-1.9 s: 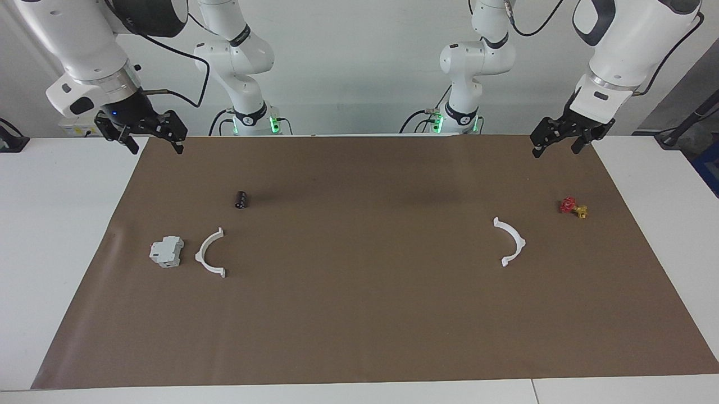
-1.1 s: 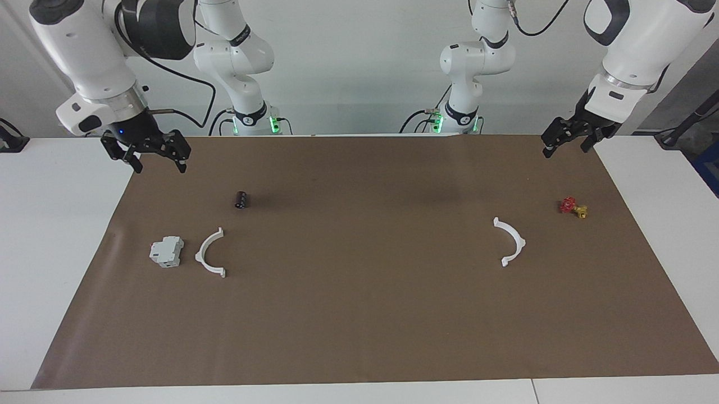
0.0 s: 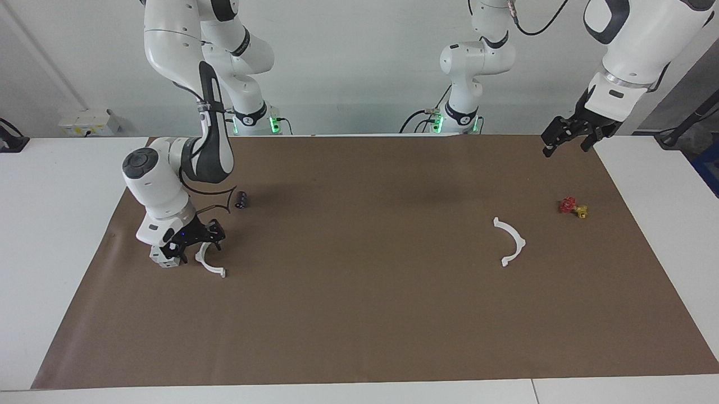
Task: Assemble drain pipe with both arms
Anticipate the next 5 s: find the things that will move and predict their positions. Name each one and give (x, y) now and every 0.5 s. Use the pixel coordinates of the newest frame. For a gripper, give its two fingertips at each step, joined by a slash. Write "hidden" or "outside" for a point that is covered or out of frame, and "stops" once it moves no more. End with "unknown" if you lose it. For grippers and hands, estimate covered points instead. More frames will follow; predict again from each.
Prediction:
white half-ring pipe clamp: (210, 252) (210, 252) (216, 251) (262, 244) (320, 234) (351, 238) (357, 237) stops
robot's left gripper: (551, 152)/(587, 147) (551, 152)/(587, 147) (551, 152)/(587, 147) (551, 152)/(587, 147) (551, 152)/(587, 147) (551, 152)/(587, 147) (551, 152)/(587, 147) (551, 152)/(587, 147) (551, 152)/(587, 147) (543, 165)/(577, 158) (527, 201)/(557, 195)
robot's right gripper: (186, 261)/(217, 249) (187, 262)/(210, 253) (199, 261)/(207, 258) (248, 251)/(256, 250) (311, 237)/(318, 237) (338, 243)/(344, 242) (343, 241)/(349, 240) (345, 241)/(352, 240) (326, 237)/(354, 234) (242, 221)/(278, 223) (174, 186)/(210, 190)

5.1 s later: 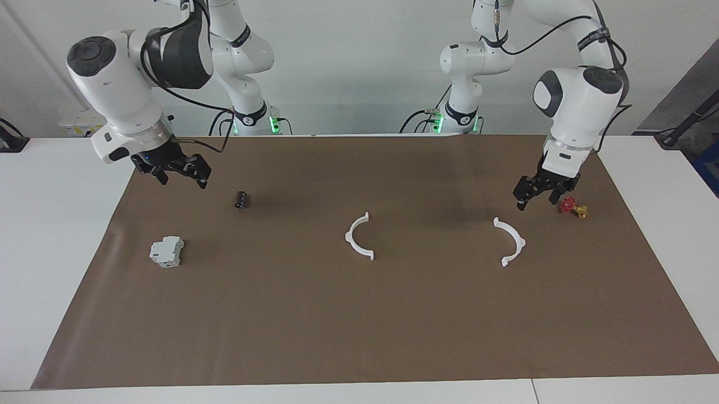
white half-ring pipe clamp: (511, 241) (511, 241) (511, 241) (510, 241) (508, 242) (473, 242) (424, 234) (393, 231) (386, 233) stops
robot's left gripper: (525, 207)/(555, 201) (510, 232)/(537, 226) (506, 239)/(532, 232) (508, 242)/(528, 237) (514, 241)/(519, 240) (482, 240)/(486, 238) (426, 229)/(430, 226) (391, 227)/(396, 225) stops
robot's right gripper: (167, 182)/(204, 186) (127, 167)/(164, 169) (114, 142)/(156, 143) (122, 148)/(165, 150) stops

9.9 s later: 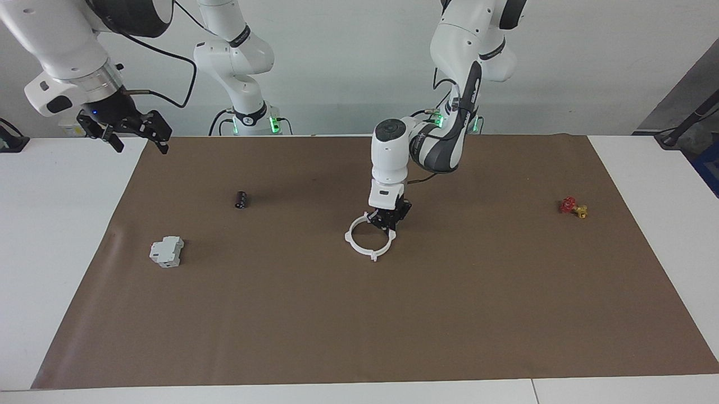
robot's left gripper: (387, 234)/(391, 232) (387, 234)/(392, 232) (377, 235)/(400, 225) (379, 234)/(404, 222) (434, 218)/(462, 203) (521, 198)/(551, 187) (548, 163)/(582, 157) (540, 162)/(574, 158) (531, 154)/(566, 151) (534, 147)/(569, 146) (534, 148)/(569, 145)

